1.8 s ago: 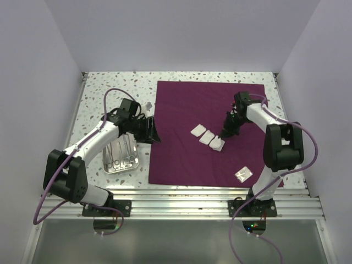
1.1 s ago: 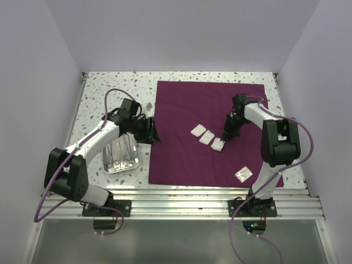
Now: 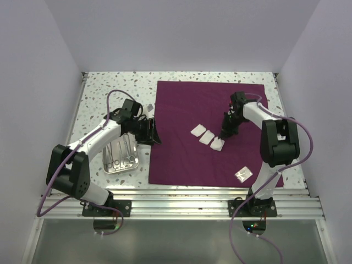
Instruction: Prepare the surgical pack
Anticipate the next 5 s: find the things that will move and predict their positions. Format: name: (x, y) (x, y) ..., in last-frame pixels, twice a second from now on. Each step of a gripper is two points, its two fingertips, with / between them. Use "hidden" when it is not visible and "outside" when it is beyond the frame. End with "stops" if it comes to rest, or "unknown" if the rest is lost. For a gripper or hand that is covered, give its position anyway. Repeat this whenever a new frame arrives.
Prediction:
robot's right gripper: (219, 138)/(219, 138) (220, 138)/(220, 138) (220, 139)/(221, 139) (221, 141)/(222, 141) (219, 138)/(227, 140) (222, 137)/(222, 137) (220, 141)/(221, 141) (216, 146)/(224, 150) (215, 145)/(221, 150) stops

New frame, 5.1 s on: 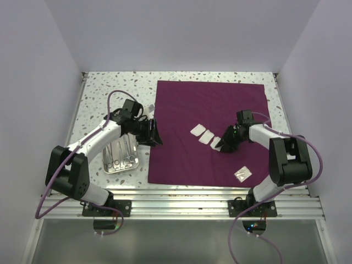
white gauze pad: (217, 144) (217, 143) (214, 138) (199, 131) (182, 129) (176, 129) hidden (114, 140) (114, 141) (114, 141) hidden
robot's left gripper: (156, 145)/(162, 144) (156, 145)/(162, 144) (157, 145)/(164, 143) (170, 138)/(177, 133) (174, 132)/(179, 126) (176, 130)/(176, 130) (135, 138)/(135, 138) (107, 140)/(107, 140) (113, 139)/(113, 139) (110, 139)/(110, 139) (112, 143)/(113, 143)
robot's right gripper: (216, 147)/(220, 150) (216, 147)/(219, 149) (219, 142)/(220, 142) (197, 132)/(197, 132) (183, 133)/(183, 133) (176, 132)/(181, 134) (186, 130)/(197, 134) (191, 133)/(202, 136) (195, 135)/(206, 138) (196, 136)/(207, 139) (197, 139)/(208, 142)

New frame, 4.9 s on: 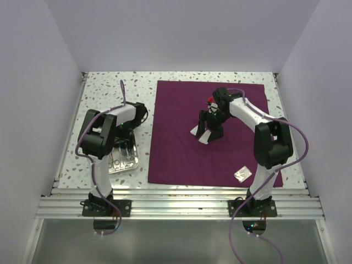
white gauze pad: (206, 137) (206, 137) (206, 137) (206, 137) (205, 136) (205, 130) (199, 123) (195, 123) (193, 124) (191, 124) (193, 128)
robot's left gripper: (111, 143)/(111, 143) (109, 139)/(118, 141) (120, 131)/(135, 130) (142, 127)/(152, 126) (144, 128)/(154, 126) (145, 128)/(155, 127) (146, 129)/(156, 128) stops
robot's right gripper: (196, 137)/(207, 141) (198, 139)/(209, 142) (209, 129)/(218, 133) (208, 136)/(213, 139) (208, 135)/(211, 137) (208, 132)/(208, 132) (200, 116)/(200, 116) (197, 123)/(197, 123) (195, 121)/(195, 121) (194, 121)/(194, 121) (197, 127)/(197, 127)

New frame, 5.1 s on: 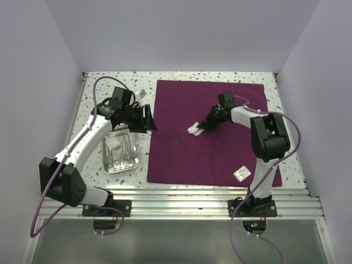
white gauze pad: (194, 128) (195, 129) (196, 130) (196, 130) (196, 130) (196, 130) (195, 126) (190, 122) (176, 128) stops
white gauze pad: (197, 130) (197, 130) (197, 130) (197, 130) (197, 130) (197, 130) (195, 126) (191, 122) (176, 128) stops
robot's left gripper: (147, 131)/(157, 130) (147, 132)/(157, 131) (148, 133)/(157, 131) (148, 133)/(158, 131) (148, 133)/(158, 131) (148, 133)/(158, 131) (149, 133)/(159, 131) (157, 125)/(168, 124) (163, 124)/(171, 127) (169, 125)/(174, 130) (171, 128)/(175, 131)
robot's right gripper: (198, 127)/(198, 127) (200, 128)/(200, 128) (201, 129)/(202, 131) (202, 132)/(206, 134) (200, 128)/(204, 131) (200, 128)/(203, 131) (200, 127)/(201, 127) (193, 119)/(193, 119) (177, 124)/(177, 125) stops

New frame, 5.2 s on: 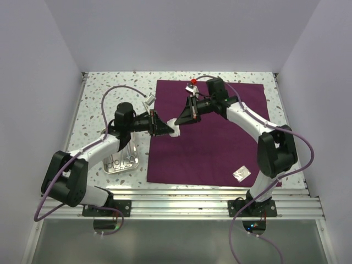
white gauze pad: (174, 128) (159, 129) hidden hidden hidden (128, 140) stops
white gauze pad: (174, 128) (159, 130) hidden hidden hidden (128, 140) stops
robot's left gripper: (173, 130)/(174, 130) (163, 130)/(163, 130) (119, 141)/(119, 141) (112, 138)/(112, 138) (120, 141)/(120, 141) (126, 142)/(127, 142) (125, 138)/(133, 140) (141, 130)/(151, 130) (157, 138)/(165, 140) (161, 141)/(168, 143) (161, 140)/(168, 142)
robot's right gripper: (175, 124)/(175, 124) (176, 121)/(183, 125) (192, 125)/(202, 130) (195, 130)/(206, 135) (198, 131)/(209, 136) (198, 132)/(209, 138) (199, 132)/(210, 137) (213, 135)/(224, 140) (237, 163)/(245, 169) (241, 162)/(254, 174) (239, 166)/(251, 176)

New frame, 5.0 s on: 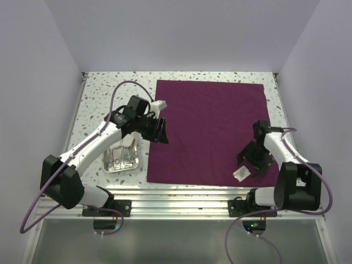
small shiny suture packet: (242, 174) (242, 174) (241, 173) (242, 172) (230, 154) (218, 146) (208, 140) (200, 140) (171, 141) (130, 149) (125, 156)
robot's left gripper: (161, 140)/(168, 142) (161, 141)/(168, 143) (161, 141)/(168, 143) (162, 142)/(169, 144) (170, 144)/(176, 145) (186, 143)/(192, 142) (200, 141)/(205, 141) (205, 142)/(205, 142) (166, 136)/(166, 136) (130, 145)/(130, 145) (125, 158)/(125, 158)
robot's right gripper: (239, 165)/(252, 176) (236, 167)/(248, 177) (237, 168)/(246, 176) (240, 167)/(247, 174) (230, 150)/(236, 154) (210, 137)/(217, 141) (205, 135)/(212, 139) (202, 134)/(213, 141) (200, 126)/(216, 133) (198, 131)/(213, 137) (197, 131)/(212, 138)

